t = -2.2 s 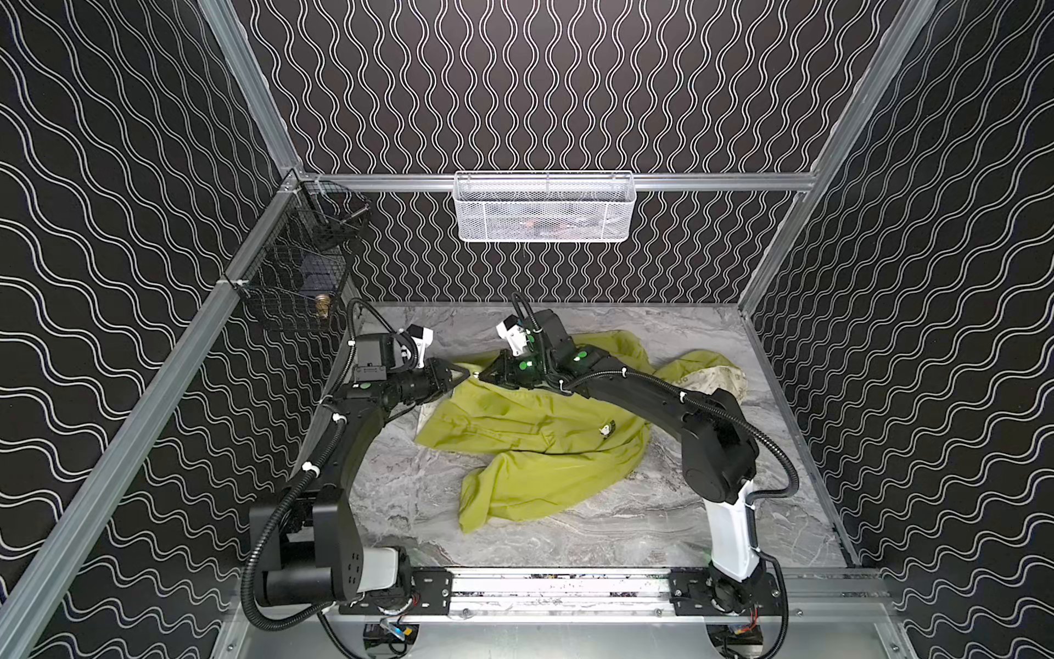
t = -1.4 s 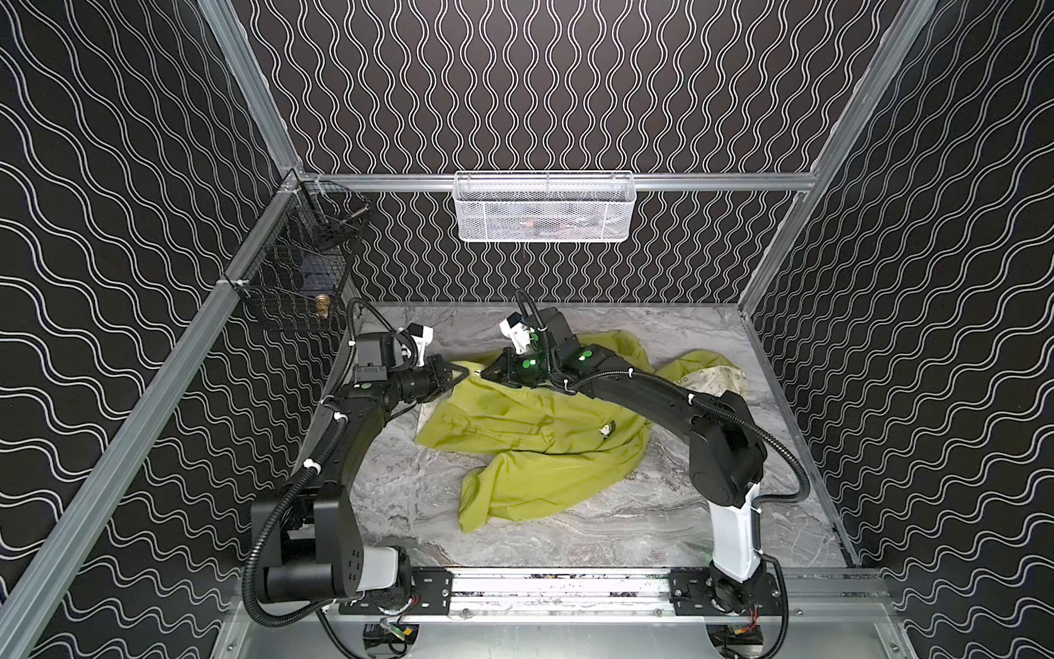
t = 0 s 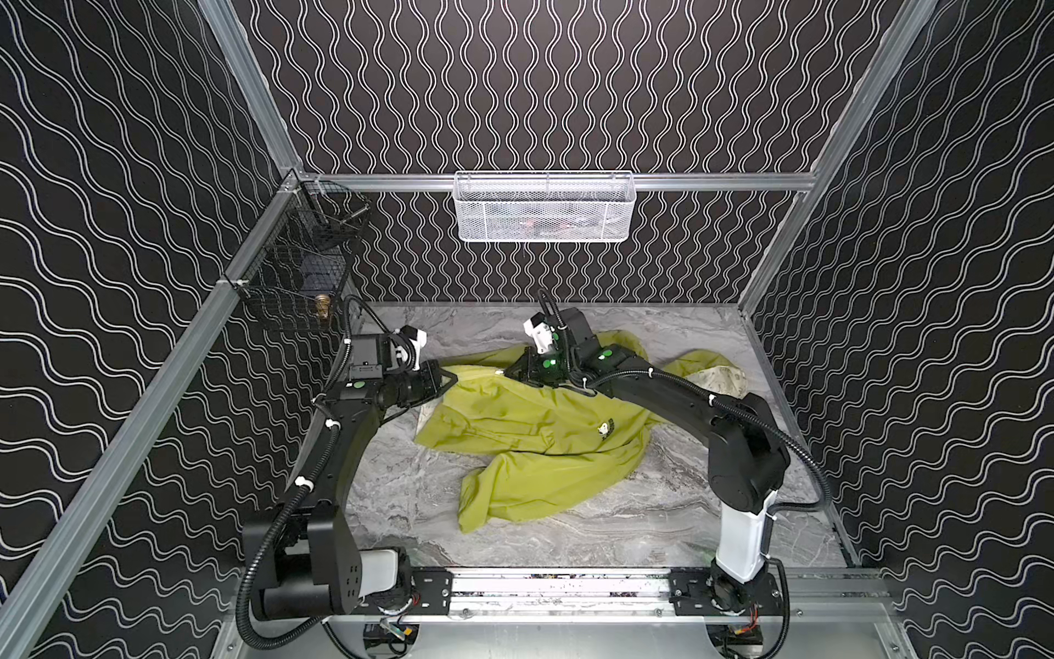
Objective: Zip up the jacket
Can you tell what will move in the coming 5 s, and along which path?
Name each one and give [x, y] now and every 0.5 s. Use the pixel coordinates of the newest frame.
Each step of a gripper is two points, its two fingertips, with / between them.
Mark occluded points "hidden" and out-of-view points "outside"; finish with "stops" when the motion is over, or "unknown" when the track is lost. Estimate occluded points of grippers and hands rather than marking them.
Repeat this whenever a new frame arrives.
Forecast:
robot's right gripper: [507, 372]/[507, 372] [513, 373]/[513, 373] [521, 372]/[521, 372] [527, 373]/[527, 373] [532, 374]/[533, 374] [540, 373]/[540, 373] [546, 373]/[546, 374] [554, 373]/[554, 374] [561, 373]/[561, 373] [567, 374]/[567, 374] [578, 374]/[578, 374]

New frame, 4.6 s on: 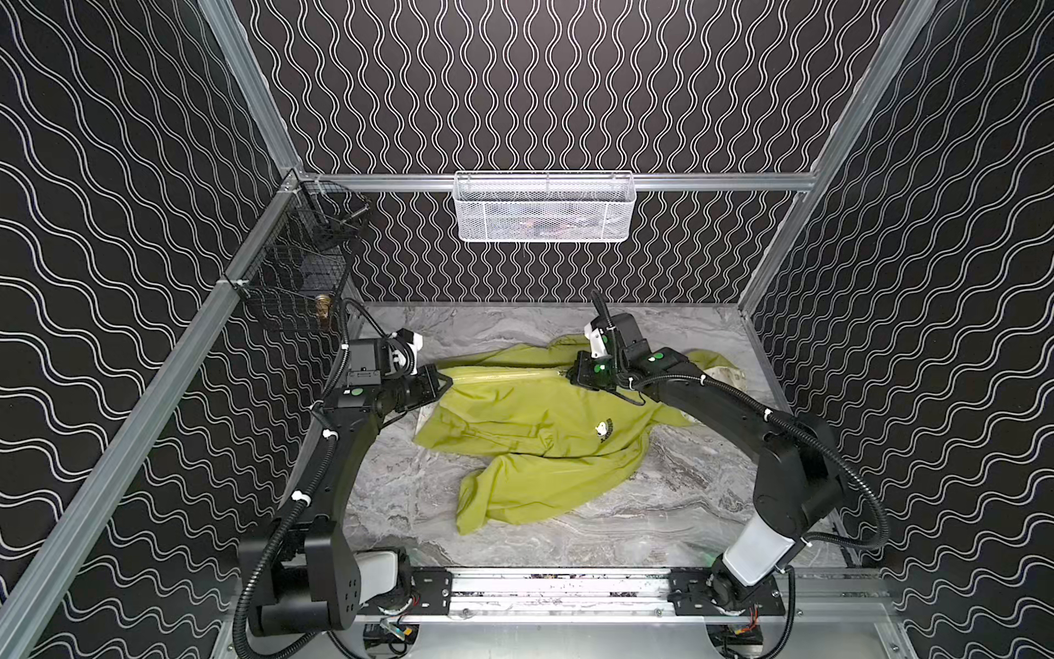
robot's right gripper: [568, 374]/[568, 374] [579, 374]/[579, 374] [583, 374]/[584, 374] [594, 375]/[595, 375] [611, 374]/[611, 374] [622, 375]/[623, 375] [634, 377]/[634, 377] [647, 378]/[648, 378] [660, 377]/[660, 377] [675, 380]/[675, 380] [685, 383]/[685, 384]

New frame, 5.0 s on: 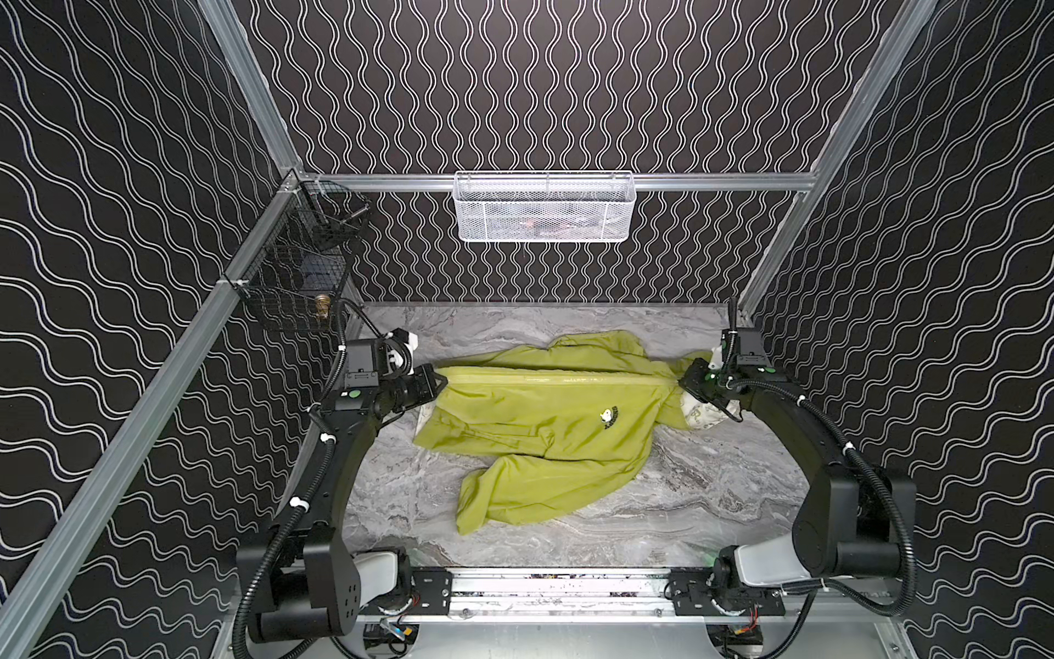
green jacket: [560, 422] [560, 422] [562, 418] [560, 345] [558, 320] [558, 359] [561, 382] [565, 392] stops
robot's left gripper: [445, 381]/[446, 380] [445, 381]/[445, 380] [444, 366]/[444, 366] [436, 276]/[437, 275] [426, 221]/[427, 221] [435, 327]/[436, 327] [435, 395]/[436, 395] [435, 439]/[436, 438] [427, 435]/[435, 430] [393, 391]/[428, 374] [372, 306]/[416, 302]
robot's right gripper: [685, 383]/[685, 384] [689, 386]/[689, 386] [690, 369]/[690, 370] [699, 285]/[699, 285] [716, 240]/[716, 240] [686, 345]/[687, 345] [678, 410]/[678, 410] [674, 442]/[674, 443] [672, 434]/[680, 441] [697, 387]/[730, 411] [745, 326]/[780, 354]

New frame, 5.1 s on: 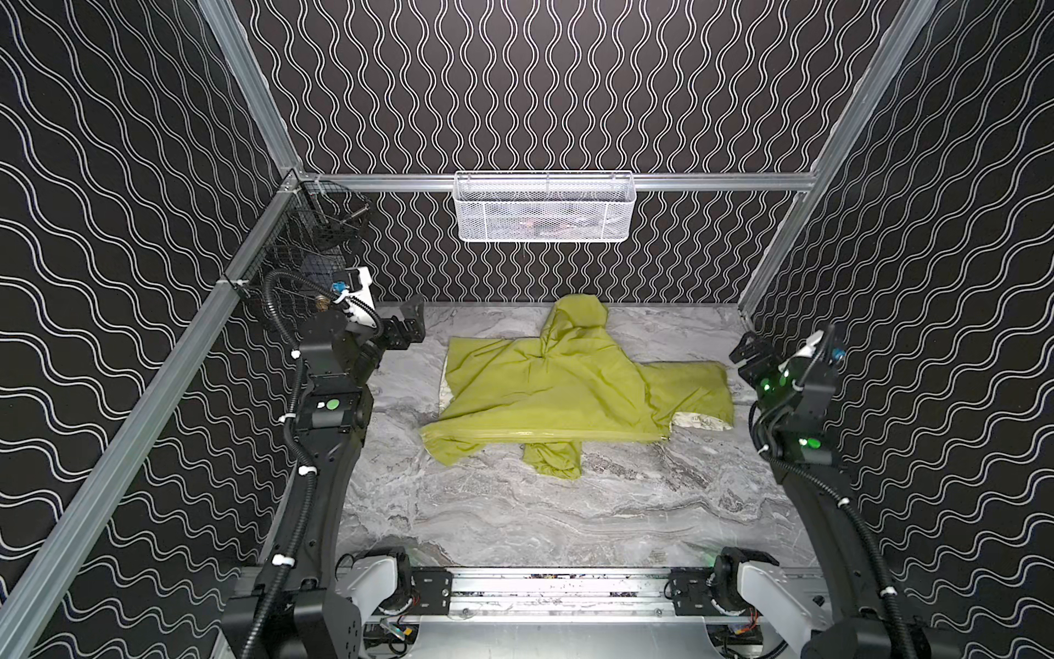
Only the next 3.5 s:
robot's left gripper: [376, 299]/[420, 297] [380, 352]/[421, 345] [371, 408]/[412, 398] [386, 408]/[425, 402] [405, 396]/[443, 396] stops
robot's right gripper: [747, 335]/[780, 363] [737, 356]/[776, 379] [715, 402]/[757, 421] [707, 398]/[751, 414] [694, 396]/[736, 406] stops

